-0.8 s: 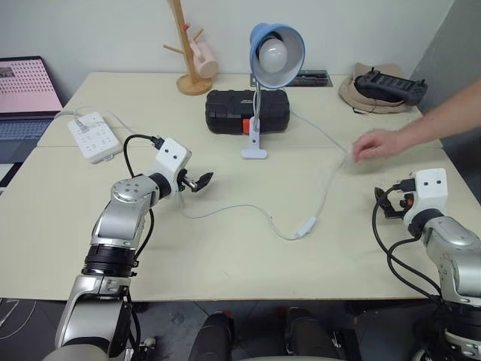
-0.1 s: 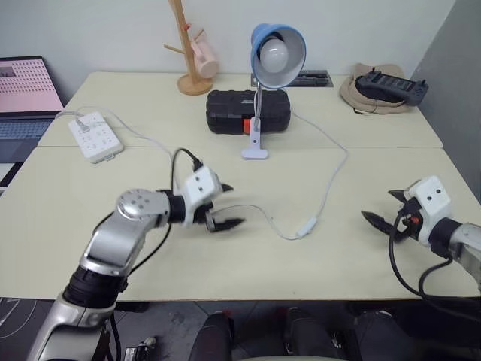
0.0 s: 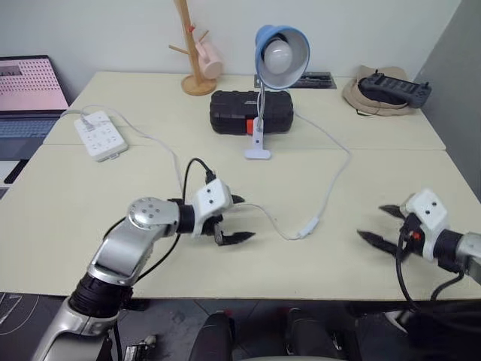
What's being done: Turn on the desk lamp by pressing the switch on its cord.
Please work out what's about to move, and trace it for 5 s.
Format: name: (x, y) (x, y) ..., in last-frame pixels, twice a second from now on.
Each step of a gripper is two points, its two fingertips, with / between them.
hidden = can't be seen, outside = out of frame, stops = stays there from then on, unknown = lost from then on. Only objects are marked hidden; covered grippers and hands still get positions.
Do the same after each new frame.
white inline cord switch: (308, 227) (311, 229) (307, 215) (303, 202) (297, 182) (302, 184) (306, 182) (310, 176) (308, 176) (263, 188) (248, 194)
left gripper: (256, 233)/(246, 201) (308, 247)/(294, 215) (303, 228)/(293, 207) (298, 210)/(293, 199) (289, 185)/(287, 183) (294, 186)/(291, 183) (297, 184)/(294, 182) (300, 179)/(298, 178) (299, 180)/(297, 178) (259, 193)/(256, 189) (254, 198)/(250, 183)
right gripper: (356, 231)/(378, 207) (357, 251)/(379, 226) (353, 243)/(375, 221) (348, 235)/(372, 216) (328, 200)/(347, 195) (307, 179)/(316, 176) (298, 172)/(302, 171) (301, 173)/(305, 172) (304, 175)/(310, 174) (304, 208)/(322, 196) (305, 221)/(327, 206)

